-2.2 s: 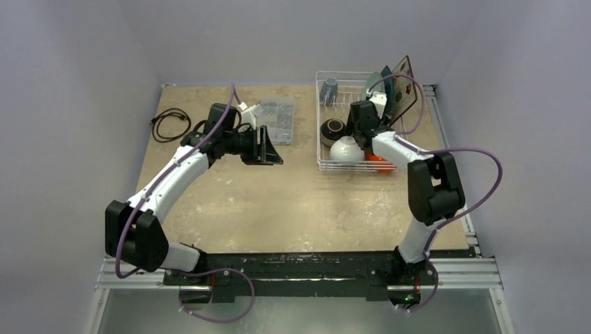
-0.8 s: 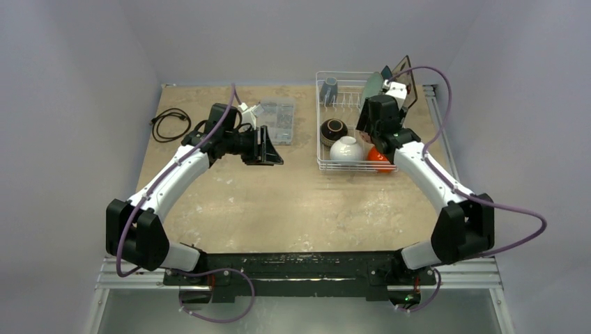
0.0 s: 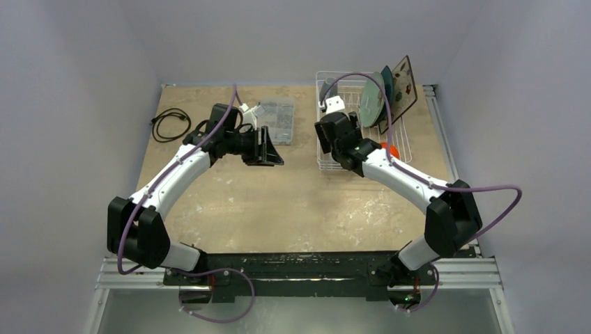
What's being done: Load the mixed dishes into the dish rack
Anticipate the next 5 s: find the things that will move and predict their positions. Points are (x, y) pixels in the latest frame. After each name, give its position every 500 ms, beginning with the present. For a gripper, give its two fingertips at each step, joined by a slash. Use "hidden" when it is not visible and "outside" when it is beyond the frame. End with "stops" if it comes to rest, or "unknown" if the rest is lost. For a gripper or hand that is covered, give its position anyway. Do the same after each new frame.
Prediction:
pink mug: hidden hidden hidden hidden hidden (335, 140) (343, 135) (350, 129) (357, 124) (365, 119) (372, 113)
left gripper: (284, 164)/(277, 152) (284, 164)/(278, 153) (285, 164)/(278, 153) (286, 165)/(279, 153) (286, 165)/(279, 154) (285, 164)/(278, 152) (292, 161)/(286, 149) (299, 158)/(294, 146) (306, 155)/(302, 143) (313, 152)/(310, 141) (320, 149)/(318, 138)
right gripper: (323, 150)/(340, 148) (330, 153)/(347, 148) (329, 152)/(346, 147) (332, 147)/(349, 146) (331, 145)/(348, 145) (326, 142)/(341, 144) (334, 136)/(348, 139) (342, 130)/(356, 134) (350, 124)/(363, 129) (358, 118)/(370, 124) (366, 112)/(377, 119)

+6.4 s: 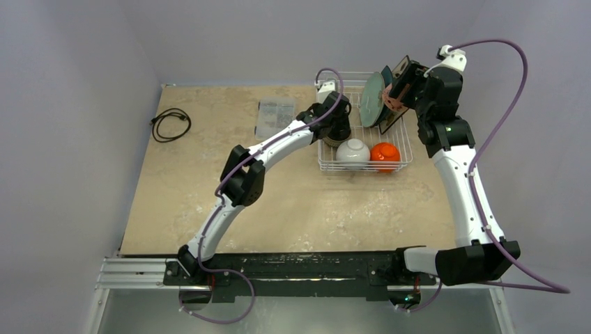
left gripper: (340, 140)/(340, 130) (340, 140)/(340, 130) (346, 143)/(346, 132) (366, 152)/(366, 141) (366, 152)/(366, 141) (363, 151)/(363, 141) (358, 150)/(359, 140) (354, 149)/(355, 139) (350, 148)/(351, 138) (344, 148)/(347, 137) (346, 151)/(349, 140)

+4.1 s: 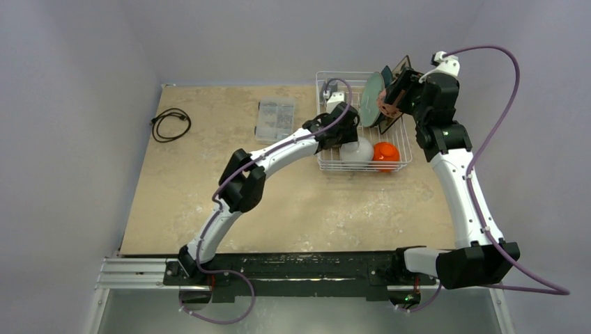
pink mug: (389, 103) (388, 103) (387, 105) (387, 105) (384, 106) (380, 109) (345, 137) (341, 151) (336, 152) hidden hidden
white bowl: (356, 152) (356, 152) (356, 152) (363, 150) (377, 148) (383, 148) hidden (383, 148) stops
left gripper: (349, 148)/(351, 137) (344, 148)/(346, 137) (346, 151)/(350, 140) (359, 148)/(357, 137) (366, 147)/(362, 136) (360, 145)/(357, 132) (308, 124)/(299, 115) (286, 135)/(281, 124) (273, 144)/(275, 130) stops
right gripper: (384, 101)/(394, 109) (383, 101)/(393, 109) (382, 102)/(393, 111) (382, 102)/(392, 111) (380, 104)/(390, 112) (375, 106)/(386, 113) (341, 135)/(354, 139) (332, 148)/(347, 152) (328, 149)/(341, 157) (326, 154)/(339, 160) (321, 154)/(336, 159)

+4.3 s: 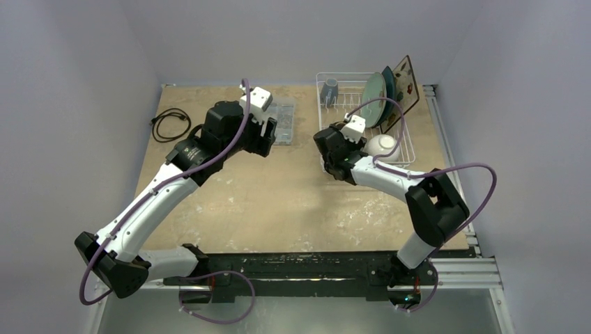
pink mug: hidden hidden hidden (335, 149) (335, 149) (334, 150) hidden hidden hidden hidden (358, 131)
left gripper: (272, 143)/(274, 129) (272, 143)/(274, 129) (274, 143)/(276, 130) (276, 145)/(278, 131) (278, 146)/(279, 132) (279, 146)/(280, 132) (279, 146)/(281, 132) (280, 146)/(282, 133) (281, 147)/(283, 133) stops
right gripper: (326, 154)/(339, 160) (325, 154)/(338, 160) (321, 154)/(339, 157) (345, 152)/(358, 156) (349, 152)/(359, 156) (347, 146)/(357, 150) (340, 148)/(352, 152) (332, 154)/(345, 156) (329, 156)/(343, 157) (344, 139)/(355, 148) (354, 129)/(363, 142)

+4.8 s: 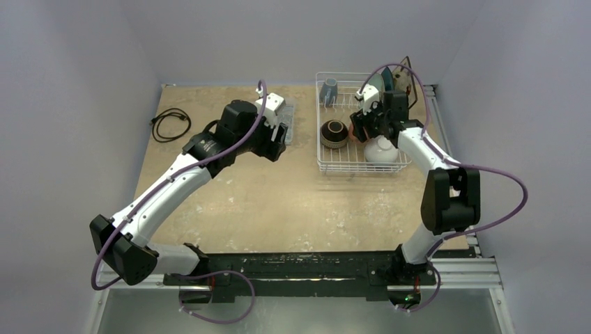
white bowl: (380, 150) (381, 152) (381, 154) (378, 154) (375, 154) (371, 154) (368, 153) (365, 153) (361, 153) (358, 153) (355, 153)
right gripper: (354, 128)/(363, 141) (354, 131)/(363, 143) (355, 133)/(364, 144) (353, 133)/(363, 144) (352, 134)/(362, 143) (351, 135)/(361, 143) (350, 135)/(360, 143) (348, 136)/(359, 143) stops

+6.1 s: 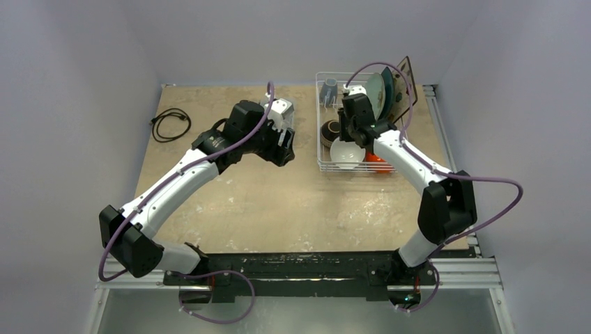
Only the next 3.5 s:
right gripper: (342, 139)/(355, 141) (344, 141)/(358, 145) (331, 141)/(342, 151) (331, 141)/(342, 151) (335, 139)/(346, 143) (339, 140)/(351, 145) (344, 143)/(357, 149) (347, 144)/(361, 152)

